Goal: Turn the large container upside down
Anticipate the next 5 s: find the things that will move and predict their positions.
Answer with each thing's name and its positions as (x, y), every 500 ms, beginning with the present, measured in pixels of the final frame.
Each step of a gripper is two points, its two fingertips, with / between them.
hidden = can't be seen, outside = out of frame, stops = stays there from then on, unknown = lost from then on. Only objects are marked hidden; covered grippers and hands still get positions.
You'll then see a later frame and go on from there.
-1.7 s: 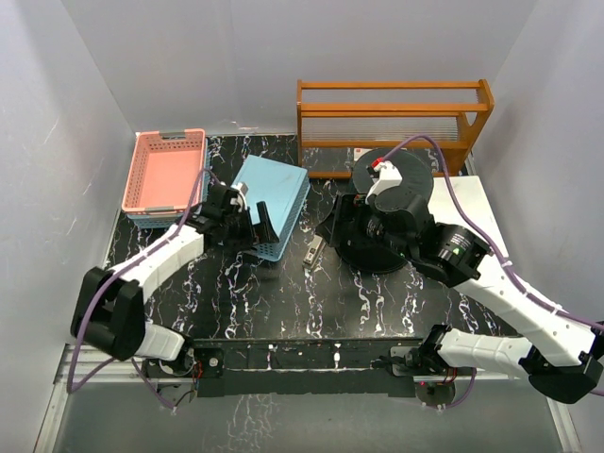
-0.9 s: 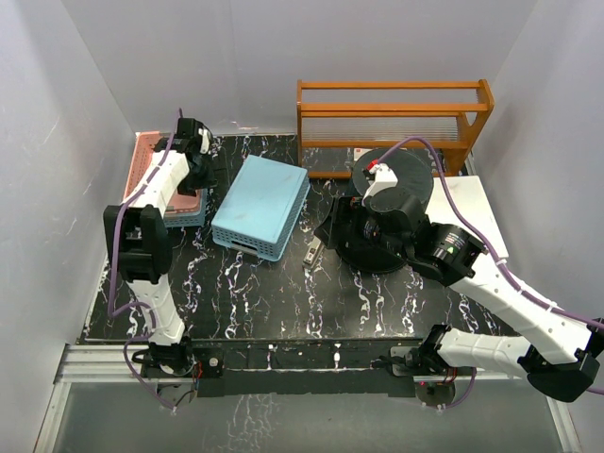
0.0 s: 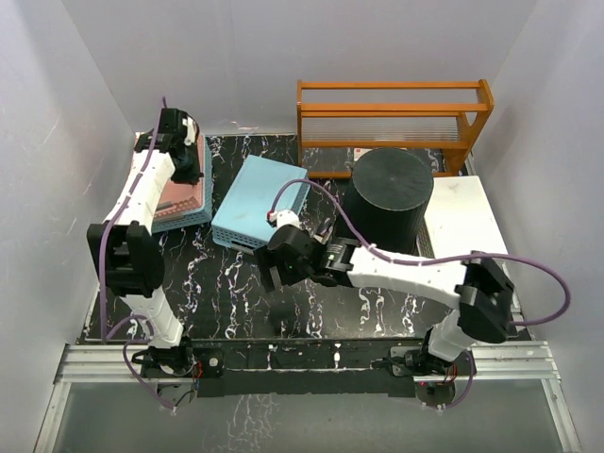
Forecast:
pink perforated basket: (168, 175) (174, 175) (175, 175) (174, 173) (169, 179) (182, 173) (192, 175) (193, 184) (190, 180) (183, 149) (192, 159)
blue perforated basket: (261, 208) (268, 208) (269, 208) (269, 208) (269, 208) (269, 208) (263, 207) (239, 203) (232, 200) (229, 196) (231, 183)
blue perforated basket: (174, 185) (196, 184) (201, 184) (197, 198) (196, 202) (191, 203) (189, 203) (169, 194) (163, 192) stops
robot's left gripper: (193, 183)/(194, 183) (179, 162)/(180, 162) (179, 166)/(180, 166) (172, 156)/(173, 156) (165, 152)/(167, 152) (164, 137)/(166, 137) (173, 140)/(174, 140) (177, 150)/(178, 149) (171, 145)/(172, 145) (155, 120)/(156, 120) (159, 125)/(160, 125)
robot's right gripper: (264, 279)/(294, 266) (261, 235)/(292, 227) (253, 217)/(283, 214) (230, 227)/(259, 223) (188, 249)/(213, 242) (260, 191)/(291, 189) (271, 214)/(302, 215) (231, 220)/(258, 218) (239, 238)/(267, 232) (202, 275)/(228, 267) (217, 223)/(244, 220)

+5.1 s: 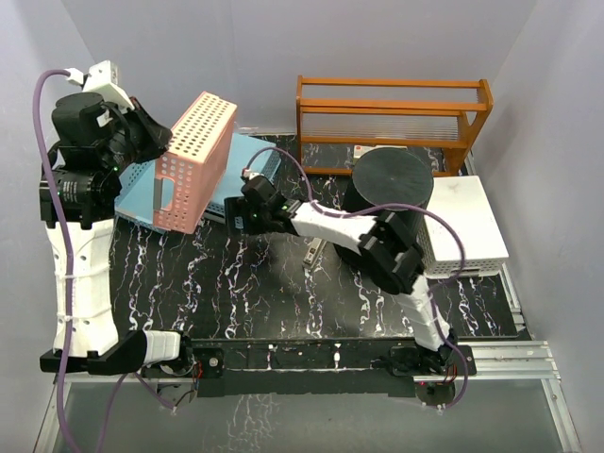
pink perforated basket: (194, 162) (228, 190) (260, 236) (261, 240) (266, 250) (268, 254) (268, 256) (272, 253) (277, 238) (287, 209) (284, 211)
robot's left gripper: (167, 131)/(168, 130) (203, 158)/(204, 158) (226, 216)/(227, 215) (215, 243)/(223, 232) (207, 258)/(227, 241) (236, 234)/(258, 223) (229, 229)/(257, 223) (228, 306)/(259, 300) (263, 276)/(292, 272) (276, 233)/(306, 231) (246, 225)/(279, 226)
robot's right gripper: (226, 234)/(254, 230) (303, 212)/(340, 206) (326, 205)/(367, 201) (323, 208)/(362, 203) (319, 209)/(359, 205) (318, 210)/(357, 207) (331, 218)/(370, 216) (330, 216)/(370, 214) (331, 216)/(371, 213) (336, 215)/(376, 213) (322, 216)/(362, 211)

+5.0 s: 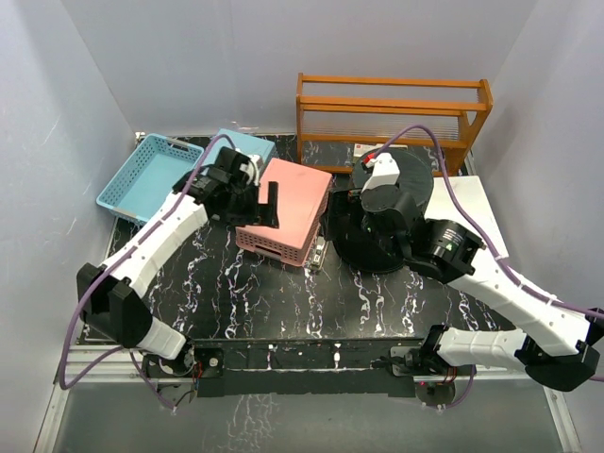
blue perforated basket: (152, 182) (152, 182) (152, 182) (152, 182) (154, 181) (135, 130) (184, 164) (182, 192) (194, 229) (206, 238) (215, 246)
robot's left gripper: (243, 224)/(276, 225) (155, 202)/(186, 191) (155, 196)/(186, 196) (169, 212)/(183, 213) (169, 203)/(171, 203) (167, 156)/(168, 156) (201, 186)/(202, 186) (198, 209)/(198, 208) (210, 241)/(210, 241) (216, 250)/(216, 249) (217, 268)/(219, 256)
robot's right gripper: (322, 217)/(361, 211) (318, 220)/(357, 213) (310, 218)/(348, 209) (308, 218)/(346, 208) (306, 217)/(345, 207) (306, 217)/(344, 209) (309, 222)/(346, 214) (289, 232)/(323, 219) (277, 238)/(308, 226) (253, 250)/(280, 240) (238, 261)/(264, 253)

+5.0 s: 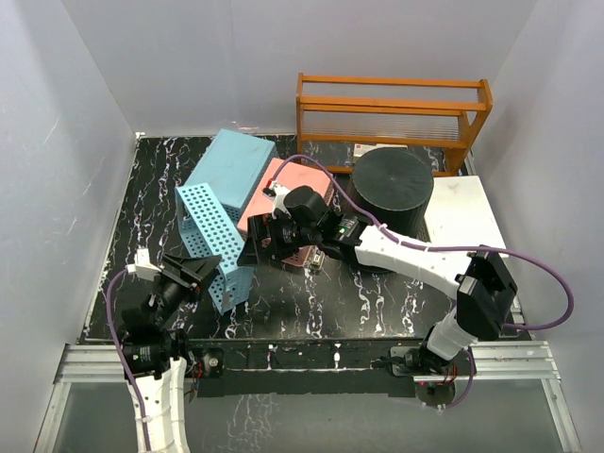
blue perforated basket: (215, 246) (221, 244) (221, 244) (209, 246) (190, 248) (187, 248) (187, 248) (190, 247) (199, 244) (207, 241) (209, 240)
robot's left gripper: (217, 269)/(219, 256) (203, 272)/(212, 256) (190, 274)/(199, 256) (170, 269)/(177, 248) (137, 276)/(147, 247) (141, 254)/(173, 228) (152, 240)/(179, 226) (169, 240)/(176, 236) (171, 232)/(172, 231) (191, 220)/(191, 219) (199, 216)/(200, 216)
robot's right gripper: (238, 261)/(263, 253) (234, 266)/(258, 258) (230, 264)/(253, 257) (207, 258)/(229, 250) (181, 275)/(203, 265) (181, 276)/(203, 266) (189, 280)/(212, 270) (190, 280)/(213, 270) (194, 280)/(217, 270) (198, 274)/(223, 263) (202, 267)/(227, 255)

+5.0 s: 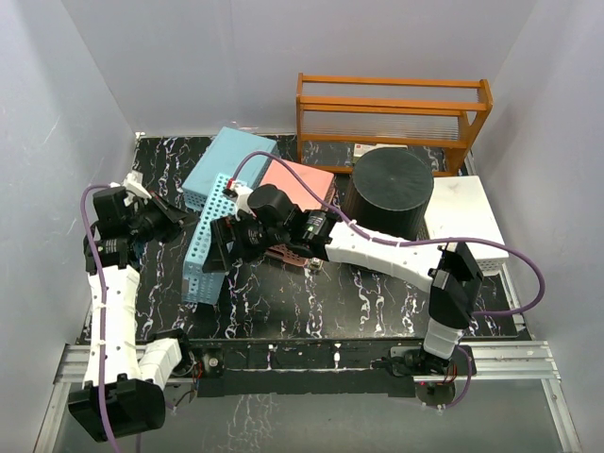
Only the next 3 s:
blue perforated basket: (209, 240) (201, 241) (203, 243) (185, 267) stops
robot's left gripper: (198, 218)/(199, 218) (173, 229)/(174, 229) (161, 251)/(162, 250) (125, 238)/(151, 212) (176, 213)/(195, 190) (248, 184)/(279, 177) (216, 181)/(251, 176)
robot's right gripper: (203, 267)/(229, 256) (217, 256)/(243, 250) (210, 253)/(236, 251) (211, 257)/(238, 254) (267, 222)/(300, 206) (339, 182)/(383, 178) (358, 174)/(402, 173)

